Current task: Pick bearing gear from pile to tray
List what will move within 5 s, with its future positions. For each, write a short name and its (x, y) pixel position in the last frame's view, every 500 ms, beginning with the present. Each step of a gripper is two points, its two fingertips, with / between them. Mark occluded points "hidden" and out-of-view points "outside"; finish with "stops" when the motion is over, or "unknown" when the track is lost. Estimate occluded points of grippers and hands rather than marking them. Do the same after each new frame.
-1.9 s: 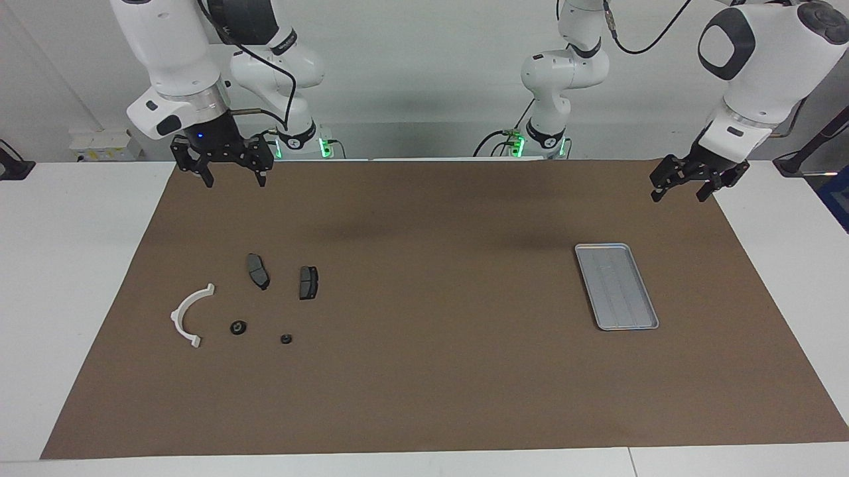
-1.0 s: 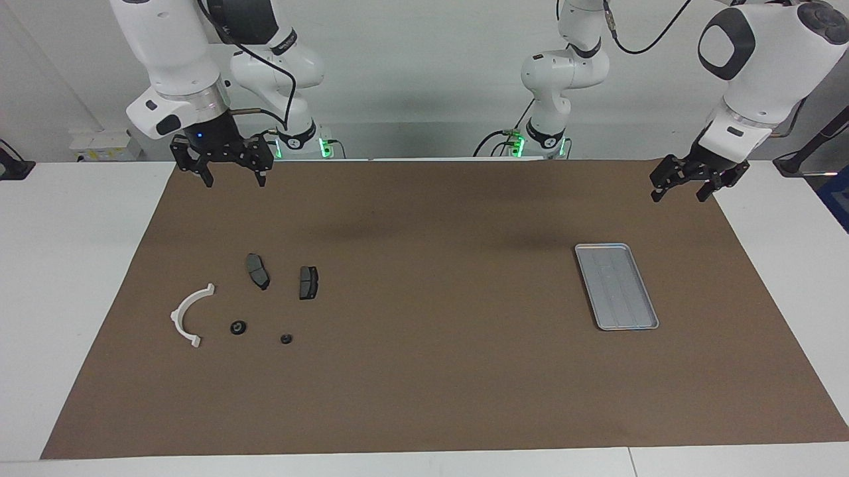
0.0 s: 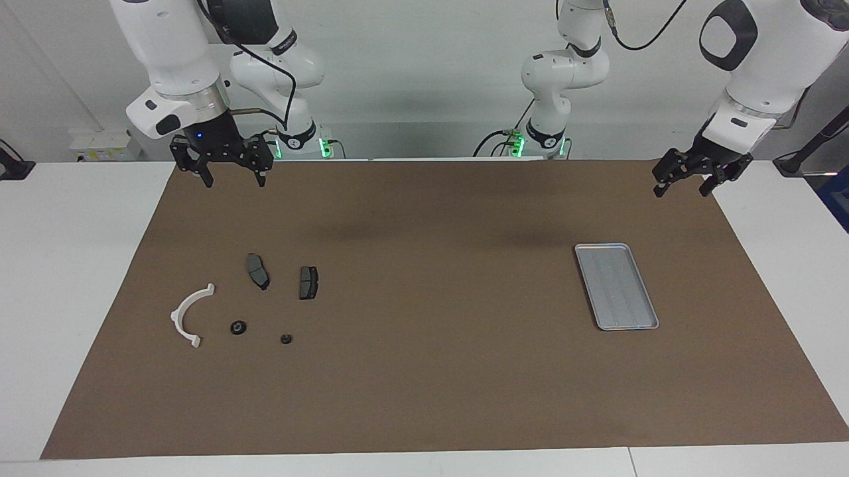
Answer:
robot's left gripper: (661, 192)/(703, 191) (657, 190)/(699, 188) (653, 193)/(694, 192) (657, 194)/(698, 192) (663, 197)/(704, 195) (663, 197)/(704, 195) (661, 199)/(702, 196) (652, 204)/(692, 202) (638, 209)/(678, 206) stops
robot's right gripper: (212, 184)/(260, 184) (209, 184)/(257, 184) (208, 184)/(257, 184) (208, 184)/(257, 184) (206, 184)/(254, 184) (212, 191)/(260, 191) (249, 225)/(294, 226) (264, 267)/(304, 273) (268, 295)/(304, 304) (264, 314)/(299, 324) (268, 329)/(302, 342)

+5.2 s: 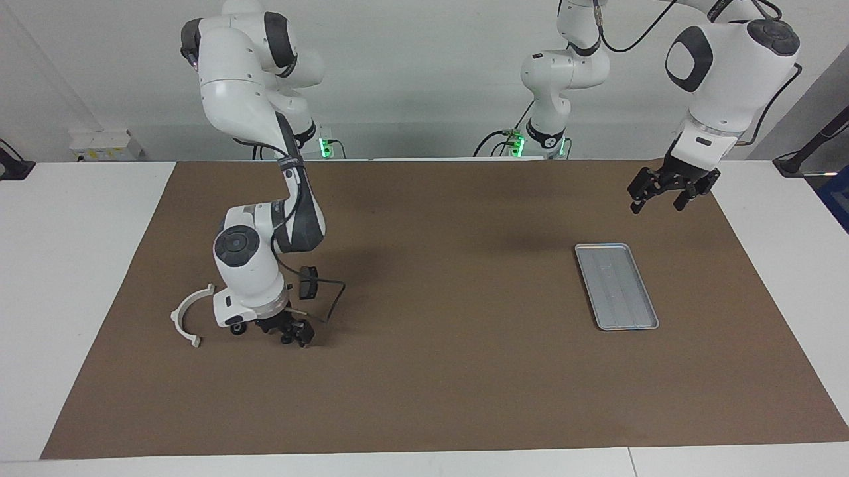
small black bearing gear: (287, 339) (287, 339) (287, 339) (287, 339) (287, 331) (311, 297) (372, 250) (424, 237) (445, 251) (447, 266) (445, 276)
robot's left gripper: (635, 211)/(675, 208) (634, 212)/(673, 209) (633, 214)/(672, 210) (631, 216)/(670, 212) (631, 217)/(669, 212) (630, 218)/(668, 214) (629, 221)/(668, 216) (629, 221)/(667, 216) (625, 221)/(664, 217) stops
robot's right gripper: (269, 334)/(302, 347) (272, 336)/(298, 349) (275, 336)/(294, 345) (282, 339)/(290, 343) (278, 333)/(286, 337) (286, 296)/(295, 300) (360, 251)/(369, 254) (427, 231)/(435, 234) (438, 250)/(447, 253) (443, 272)/(451, 274) (440, 277)/(448, 279)

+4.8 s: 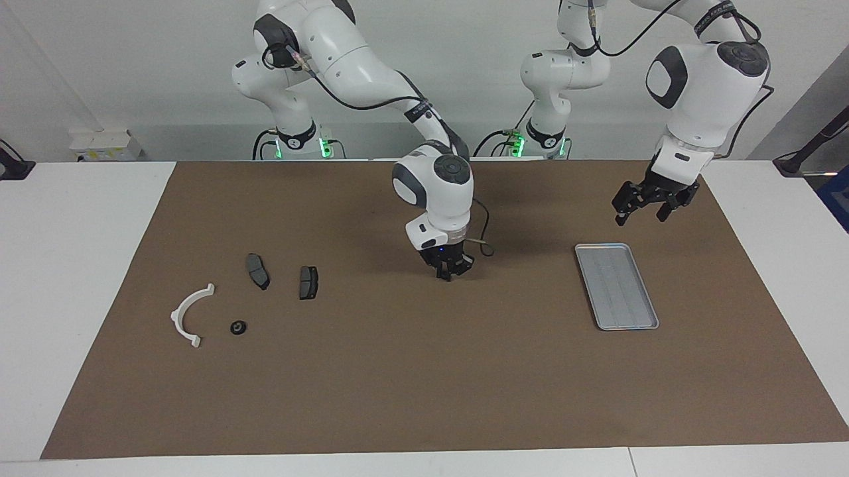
robot's left gripper: (622, 223)/(660, 218) (620, 226)/(658, 221) (620, 226)/(657, 221) (609, 228)/(647, 223) (533, 239)/(570, 233) (485, 267)/(521, 257) (447, 272)/(483, 264) (434, 275)/(468, 269) stops
robot's right gripper: (440, 277)/(448, 280) (436, 277)/(449, 281) (411, 273)/(444, 287) (357, 271)/(396, 283) (290, 282)/(332, 291) (241, 291)/(282, 302) (221, 307)/(258, 319) (217, 319)/(252, 332) stops

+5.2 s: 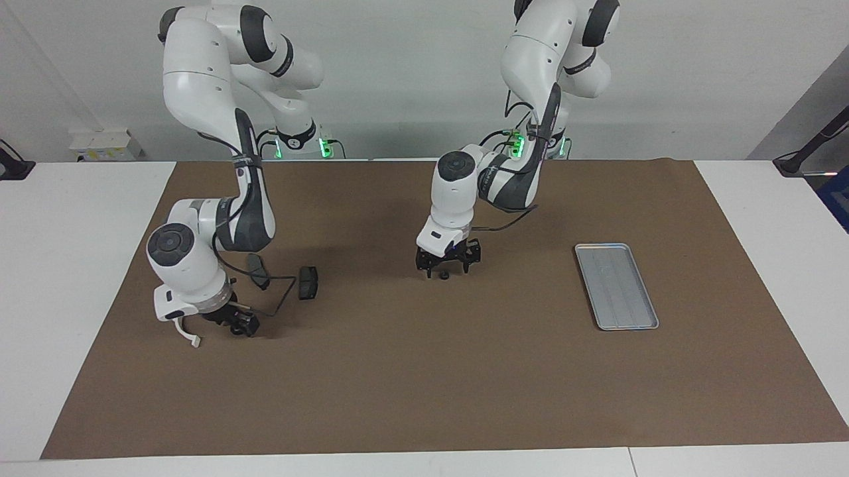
small black bearing gear: (444, 276) (444, 276) (444, 276) (444, 276) (445, 276) (500, 260) (559, 242) (620, 246) (623, 243) (615, 250) (613, 257)
larger black bearing gear: (239, 327) (240, 328) (242, 328) (244, 324) (245, 314) (260, 299) (277, 283) (389, 255) (432, 260) (439, 280) (439, 280)
robot's left gripper: (429, 277)/(463, 272) (430, 279)/(464, 274) (430, 281)/(461, 276) (436, 282)/(456, 278) (443, 281)/(452, 279) (497, 268)/(507, 266) (602, 238)/(612, 237) (618, 248)/(627, 248) (619, 246)/(628, 247) (613, 253)/(622, 253) (609, 264)/(618, 264)
robot's right gripper: (222, 322)/(249, 333) (230, 325)/(250, 333) (236, 327)/(249, 332) (238, 323)/(251, 328) (238, 311)/(252, 316) (245, 299)/(259, 303) (301, 270)/(315, 275) (387, 251)/(400, 256) (427, 260)/(440, 265) (433, 278)/(445, 282) (433, 280)/(445, 285)

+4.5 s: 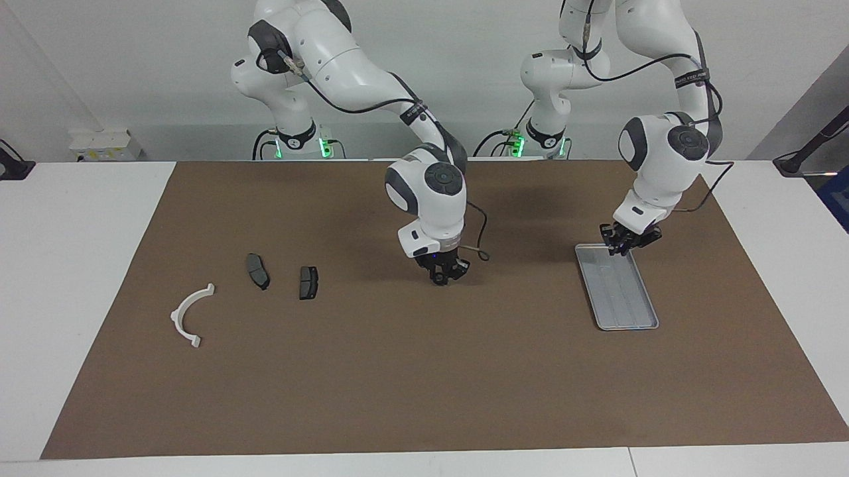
small black bearing gear: (616, 250) (613, 257) (610, 264) (608, 267) stops
robot's left gripper: (613, 253)/(622, 253) (609, 264)/(618, 264) (606, 267)/(615, 267) (604, 270)/(613, 270) (604, 270)/(613, 270) (603, 272)/(611, 272) (602, 272)/(611, 272) (595, 271)/(618, 271) (583, 270)/(618, 269) (492, 262)/(527, 257) (440, 273)/(475, 267)
robot's right gripper: (433, 278)/(445, 282) (433, 280)/(445, 285) (432, 280)/(446, 285) (422, 277)/(454, 290) (388, 284)/(422, 298) (313, 288)/(355, 291) (252, 290)/(298, 287) (234, 288)/(281, 283) (228, 288)/(276, 280) (219, 247)/(269, 239) (204, 195)/(254, 190)

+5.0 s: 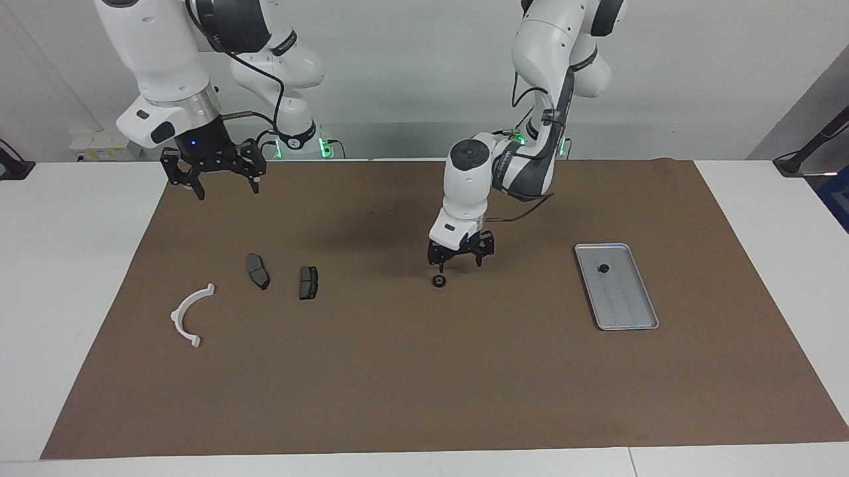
larger black bearing gear: (439, 281) (439, 281) (439, 281) (439, 281) (439, 281) (439, 281) (439, 281) (501, 274) (596, 266) (631, 274) (626, 289)
robot's left gripper: (438, 275)/(473, 268) (435, 292)/(469, 284) (434, 294)/(468, 285) (425, 292)/(459, 285) (424, 292)/(458, 285) (426, 291)/(455, 286) (434, 291)/(445, 288) (490, 286)/(502, 283) (628, 268)/(641, 267) (629, 285)/(640, 285) (626, 295)/(637, 294)

